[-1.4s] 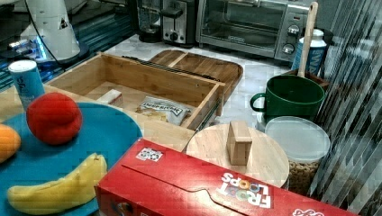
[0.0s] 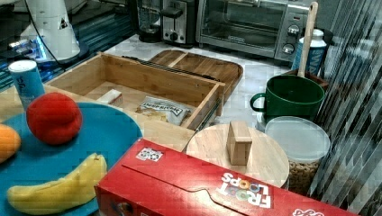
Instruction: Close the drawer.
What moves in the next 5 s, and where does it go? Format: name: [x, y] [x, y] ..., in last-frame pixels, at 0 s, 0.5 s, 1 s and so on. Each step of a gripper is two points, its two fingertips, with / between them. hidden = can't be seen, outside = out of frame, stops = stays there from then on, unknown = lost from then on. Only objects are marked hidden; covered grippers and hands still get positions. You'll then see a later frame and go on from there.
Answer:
wooden drawer with black handle: [140, 95] [140, 95] [140, 95] [140, 95] [140, 95] [135, 99] [131, 102] [118, 113] [100, 129] [85, 142] [85, 142]
robot gripper: outside outside [196, 34]/[198, 34] [192, 49]/[194, 50] [188, 64]/[190, 65] [183, 71]/[185, 72] [177, 78]/[180, 79] [164, 88]/[168, 90] [147, 101]/[151, 103] [134, 112]/[138, 114] [137, 113]/[141, 115]

